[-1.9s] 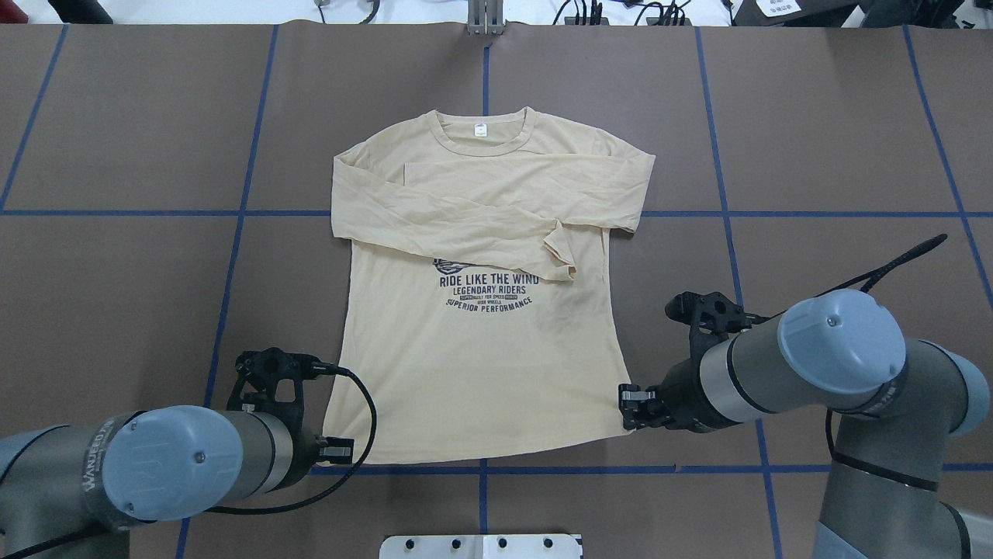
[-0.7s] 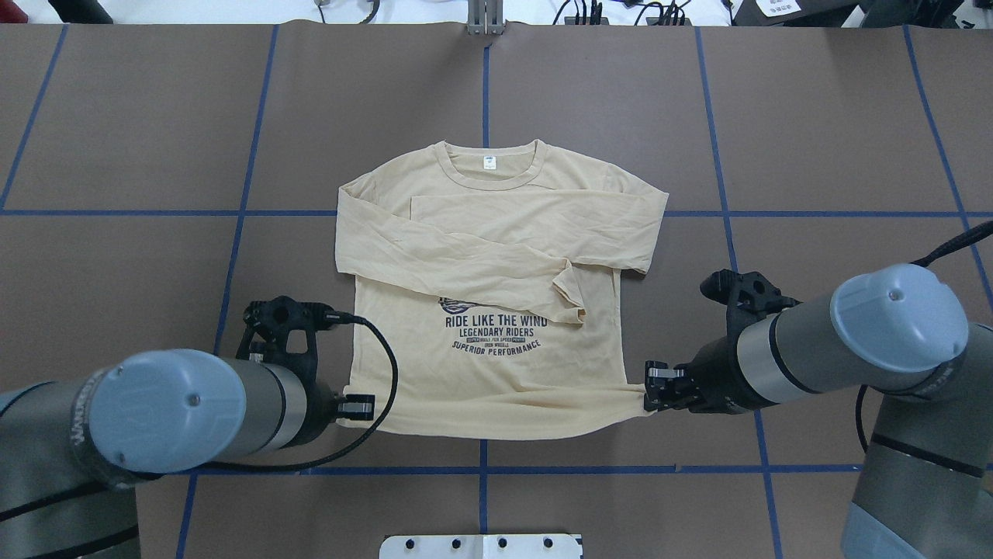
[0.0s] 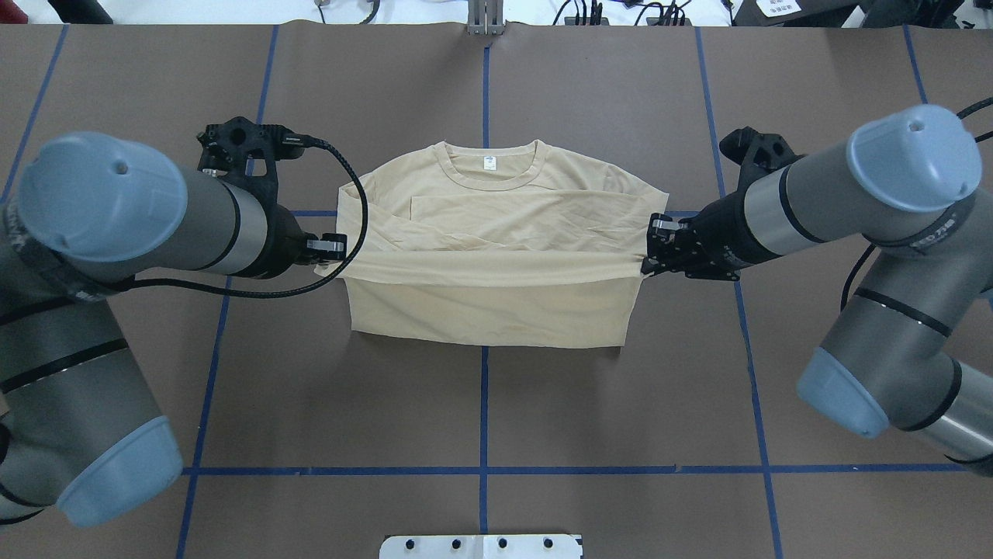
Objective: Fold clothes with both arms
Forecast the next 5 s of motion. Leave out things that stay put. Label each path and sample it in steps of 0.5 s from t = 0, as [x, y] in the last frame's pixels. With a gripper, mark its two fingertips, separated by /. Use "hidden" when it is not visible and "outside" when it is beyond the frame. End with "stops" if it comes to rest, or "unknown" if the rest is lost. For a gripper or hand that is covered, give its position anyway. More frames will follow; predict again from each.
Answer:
cream long-sleeve shirt: [495, 252] [495, 242] [495, 233] [495, 230] stops
robot's left gripper: [322, 265]/[324, 265] [326, 221]/[328, 221] [324, 195]/[326, 195] [338, 190]/[340, 190] [352, 167]/[354, 167] [352, 140]/[353, 140] [350, 145]/[352, 145] [360, 157]/[362, 157] [366, 171]/[367, 171] [363, 172]/[370, 172] [348, 168]/[390, 168]
robot's right gripper: [643, 272]/[644, 273] [640, 212]/[641, 213] [639, 174]/[640, 174] [629, 157]/[630, 157] [628, 157]/[629, 158] [622, 152]/[623, 152] [623, 154]/[624, 155] [621, 161]/[621, 162] [618, 166]/[619, 166] [615, 166]/[615, 166] [606, 158]/[635, 169]

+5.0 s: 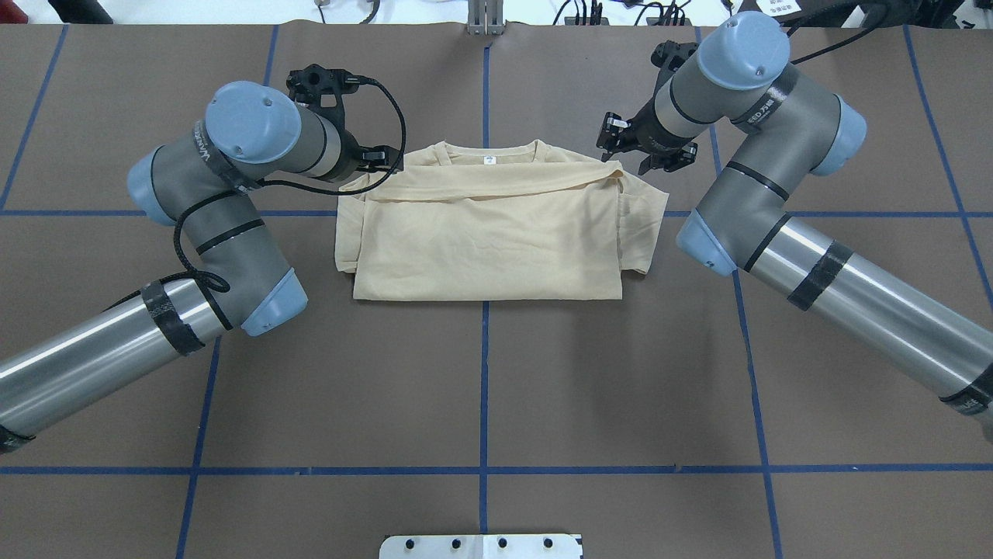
cream long-sleeve shirt: [493, 225] [493, 225] [493, 225] [493, 225] [493, 225] [493, 225] [493, 226] [493, 228] [491, 247] [488, 285] [486, 327]
robot's left gripper: [348, 168]/[390, 168] [338, 158]/[392, 157] [321, 160]/[376, 159] [319, 158]/[375, 157] [320, 157]/[376, 156] [320, 157]/[377, 156] [320, 158]/[376, 157] [320, 158]/[377, 157] [320, 157]/[377, 156] [320, 157]/[376, 156] [313, 162]/[369, 161]
robot's right gripper: [606, 158]/[635, 169] [602, 151]/[652, 168] [604, 203]/[655, 225] [587, 252]/[637, 274] [582, 273]/[631, 294] [580, 281]/[627, 300] [594, 292]/[603, 295] [596, 296]/[598, 297] [578, 331]/[580, 332] [524, 425]/[526, 426] [486, 475]/[489, 476]

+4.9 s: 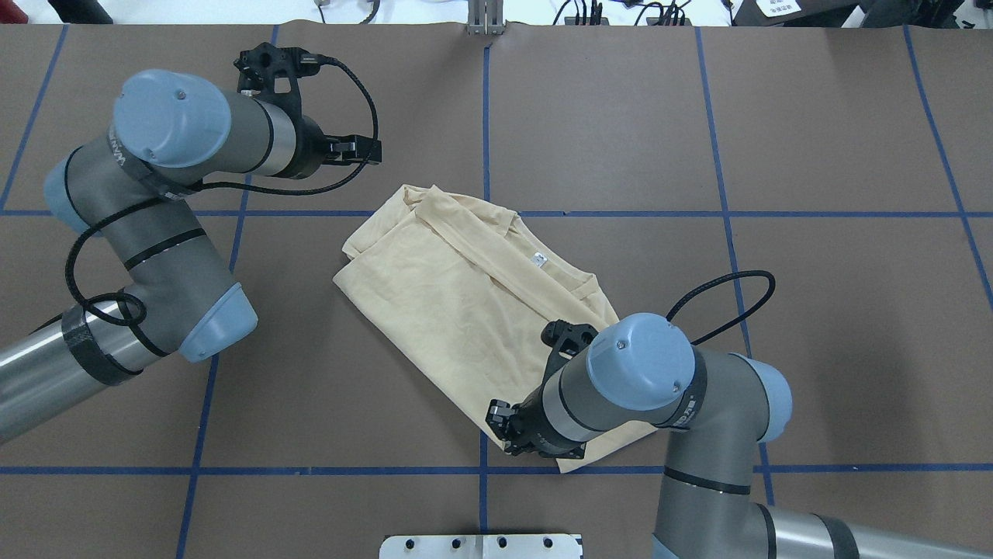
cream long-sleeve shirt: [486, 321] [487, 342] [487, 351] stops
robot's left gripper: [314, 160]/[371, 159] [313, 162]/[370, 161] [318, 162]/[374, 162] [330, 207]/[385, 202] [339, 259]/[392, 252] [332, 276]/[386, 269] [329, 281]/[382, 275] [330, 284]/[381, 278] [331, 285]/[376, 280] [335, 285]/[373, 281] [348, 284]/[366, 282]
robot's right gripper: [492, 469]/[495, 470] [474, 476]/[491, 482] [466, 405]/[520, 426] [496, 284]/[554, 310] [506, 243]/[564, 270] [508, 239]/[566, 266] [509, 237]/[567, 264] [511, 233]/[569, 261] stops

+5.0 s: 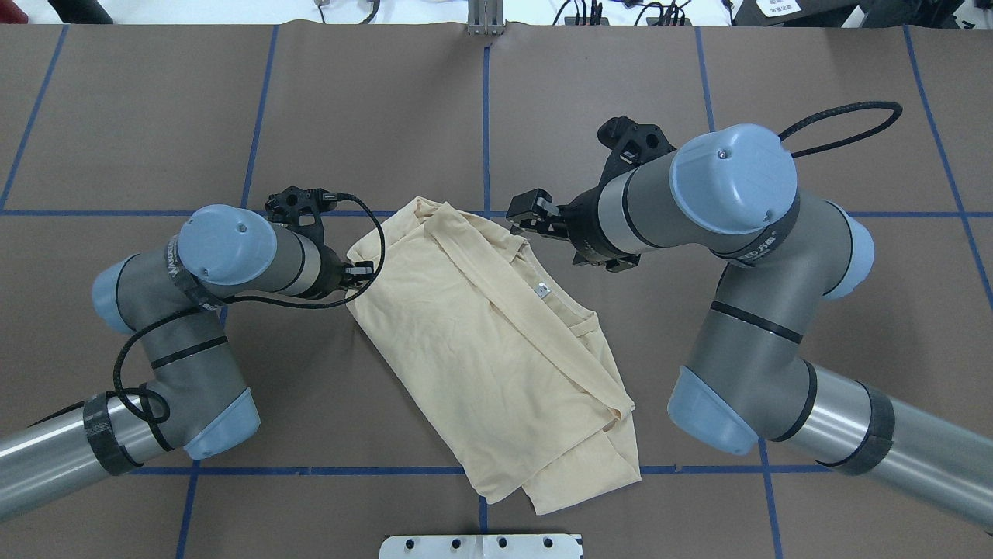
cream long-sleeve shirt: [487, 351] [487, 351] [488, 351] [490, 349] [468, 326] [456, 310] [446, 288] [442, 275] stops
robot's left gripper: [348, 284]/[366, 282] [352, 280]/[364, 279] [357, 272]/[358, 272] [348, 257]/[349, 257] [351, 217]/[352, 216] [372, 172]/[373, 172] [399, 139]/[399, 139] [402, 121]/[403, 121] [359, 92]/[398, 82] [315, 87]/[365, 78] [266, 109]/[317, 102]
robot's right gripper: [515, 229]/[572, 257] [517, 226]/[574, 254] [520, 222]/[576, 251] [522, 218]/[579, 247] [528, 215]/[584, 244] [537, 208]/[593, 238] [544, 206]/[599, 236] [549, 204]/[603, 234] [553, 205]/[607, 235] [546, 223]/[604, 248] [515, 272]/[578, 282]

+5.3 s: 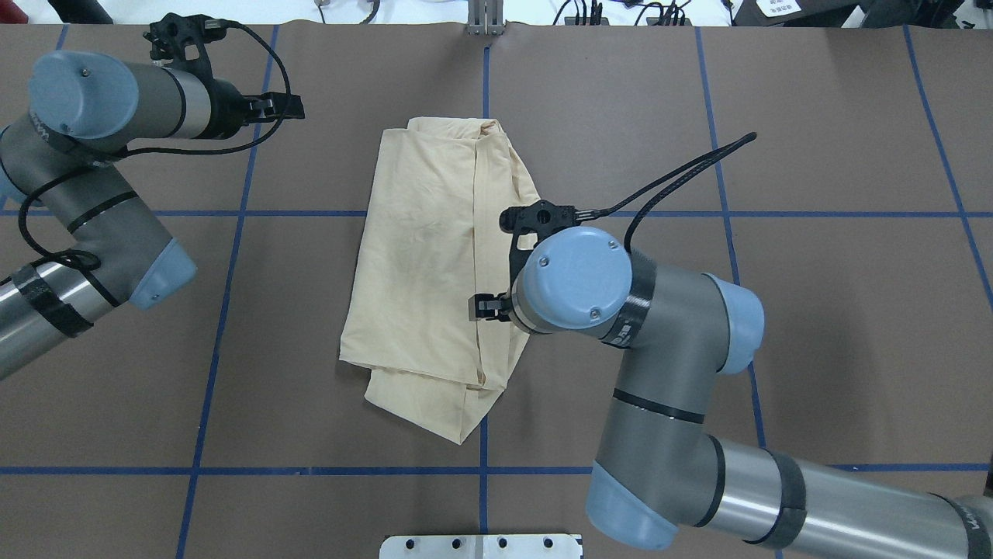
robot's right gripper: [494, 309]/[557, 307] [464, 344]/[522, 333] [469, 365]/[525, 352] [484, 371]/[539, 356] [501, 366]/[556, 351] [527, 360]/[582, 344] [529, 353]/[585, 336] [509, 328]/[565, 308] [481, 295]/[534, 276] [481, 290]/[528, 271] [488, 286]/[526, 271]

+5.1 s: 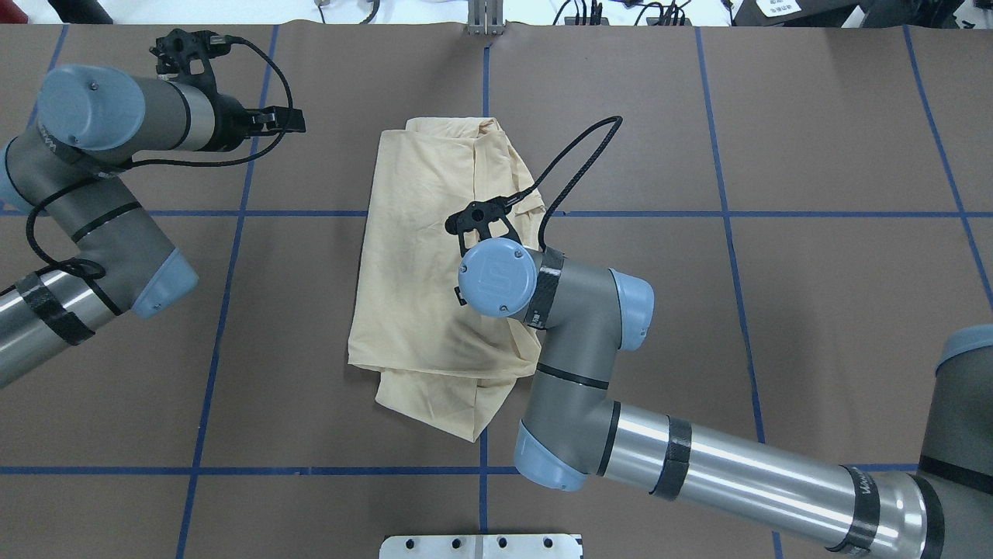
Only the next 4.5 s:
cream long-sleeve shirt: [450, 275] [451, 274] [452, 273] [452, 273] [452, 273] [461, 272] [468, 270] [471, 269] [475, 268] [482, 266]
robot's right gripper: [489, 286]/[527, 270] [495, 280]/[532, 264] [502, 270]/[539, 254] [504, 269]/[541, 253] [509, 271]/[546, 255] [519, 264]/[555, 249] [529, 256]/[564, 242] [533, 249]/[568, 235] [550, 244]/[584, 230] [580, 223]/[615, 207]

